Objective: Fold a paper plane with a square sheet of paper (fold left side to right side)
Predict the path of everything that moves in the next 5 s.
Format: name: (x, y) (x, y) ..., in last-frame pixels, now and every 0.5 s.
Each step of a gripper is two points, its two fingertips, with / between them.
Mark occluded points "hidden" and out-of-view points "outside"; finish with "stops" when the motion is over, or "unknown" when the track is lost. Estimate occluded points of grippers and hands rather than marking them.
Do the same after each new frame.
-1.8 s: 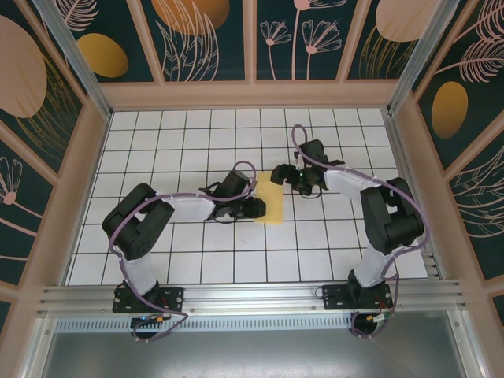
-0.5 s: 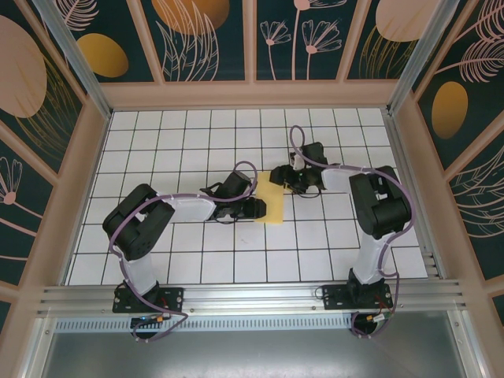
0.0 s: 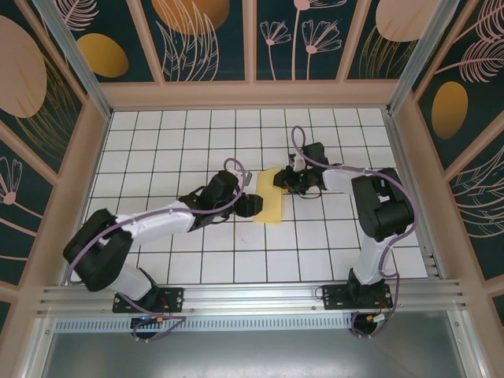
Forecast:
robot's left gripper: (249, 200)/(261, 203) (267, 215)/(282, 225) (268, 210)/(286, 222) (269, 210)/(279, 219) (274, 215)/(275, 215) (276, 216)/(277, 216) (271, 210)/(272, 210) (271, 214)/(271, 214) (269, 212)/(269, 212) (263, 209)/(263, 209) (257, 209)/(258, 209)
robot's right gripper: (273, 184)/(277, 186) (272, 180)/(275, 182) (272, 180)/(275, 182) (272, 181)/(275, 183) (272, 181)/(275, 184) (273, 169)/(285, 178) (299, 189)/(303, 192) (283, 214)/(284, 215) (280, 217)/(280, 217) stops

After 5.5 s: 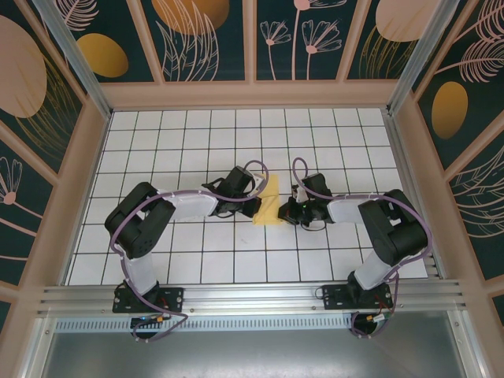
robot's right gripper: (278, 217)/(278, 217) (278, 217)/(278, 217) (277, 217)/(278, 217) (277, 217)/(278, 217) (277, 217)/(278, 217) (279, 216)/(280, 216) (269, 192)/(270, 192) (265, 201)/(266, 201) stops

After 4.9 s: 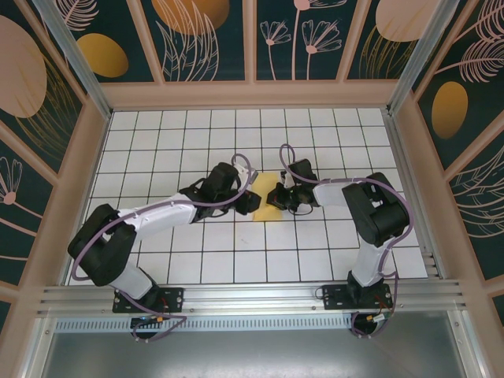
robot's left gripper: (254, 198)/(260, 200) (264, 213)/(269, 215) (262, 215)/(267, 217) (262, 218)/(263, 219) (262, 219)/(263, 219) (262, 219)/(263, 219) (262, 219)/(263, 219) (262, 219)/(263, 219) (262, 219)/(262, 219) (261, 218)/(261, 218) (264, 221)/(265, 222)
robot's right gripper: (267, 203)/(268, 203) (267, 203)/(268, 203) (267, 203)/(268, 203) (270, 203)/(271, 203) (265, 206)/(265, 207) (265, 208)/(265, 208) (275, 196)/(275, 196) (283, 185)/(284, 185) (266, 201)/(266, 201) stops

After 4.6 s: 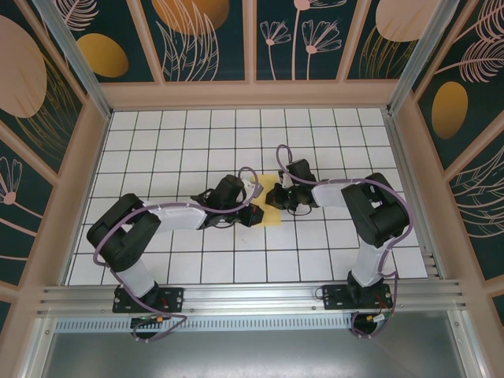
robot's left gripper: (263, 216)/(264, 216) (264, 221)/(264, 222) (261, 224)/(261, 224) (256, 226)/(256, 226) (262, 216)/(262, 216) (259, 220)/(259, 220) (252, 227)/(252, 227) (246, 201)/(253, 201) (257, 203)/(261, 203) (256, 197)/(256, 197) (254, 198)/(255, 198)
robot's right gripper: (266, 202)/(267, 202) (266, 202)/(267, 202) (267, 202)/(267, 202) (267, 202)/(267, 202) (267, 202)/(267, 203) (267, 202)/(267, 202) (267, 202)/(267, 202) (267, 192)/(274, 195) (285, 190)/(296, 195) (275, 194)/(285, 200) (264, 198)/(268, 201)

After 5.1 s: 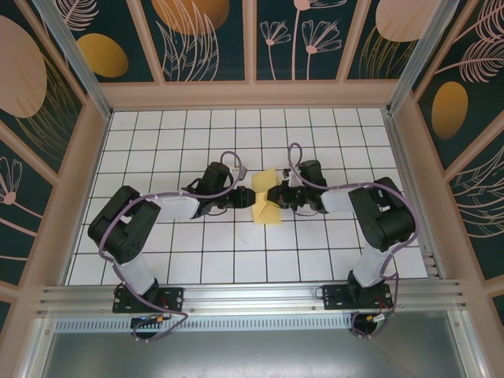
yellow paper sheet: (266, 196) (262, 169) (258, 141) (253, 138) (249, 142) (234, 175) (241, 190) (247, 190) stops
robot's left gripper: (252, 198)/(256, 198) (229, 164)/(246, 164) (248, 161)/(253, 160) (250, 160)/(250, 160) (246, 163)/(246, 163) (228, 193)/(228, 193) (245, 203)/(247, 204) (259, 184)/(274, 189) (215, 182)/(233, 178) (213, 189)/(225, 181) (222, 192)/(232, 186)
robot's right gripper: (265, 198)/(266, 199) (279, 163)/(279, 163) (263, 145)/(263, 145) (261, 147)/(261, 147) (307, 150)/(323, 158) (348, 181)/(367, 193) (344, 187)/(363, 199) (334, 186)/(351, 196) (279, 180)/(295, 186) (247, 166)/(262, 171) (248, 171)/(262, 174)

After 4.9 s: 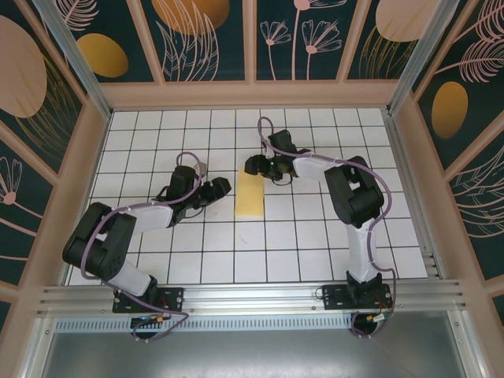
robot's left gripper: (219, 192)/(230, 186) (231, 193)/(239, 187) (238, 194)/(245, 190) (231, 196)/(241, 191) (236, 196)/(244, 192) (239, 196)/(244, 194) (241, 196)/(241, 195) stops
robot's right gripper: (247, 170)/(262, 173) (252, 173)/(262, 175) (252, 173)/(262, 175) (253, 173)/(262, 175) (252, 173)/(262, 174) (252, 173)/(262, 174) (251, 172)/(267, 173) (257, 206)/(276, 196) (245, 231)/(260, 212) (239, 218)/(248, 206) (244, 211)/(245, 211)

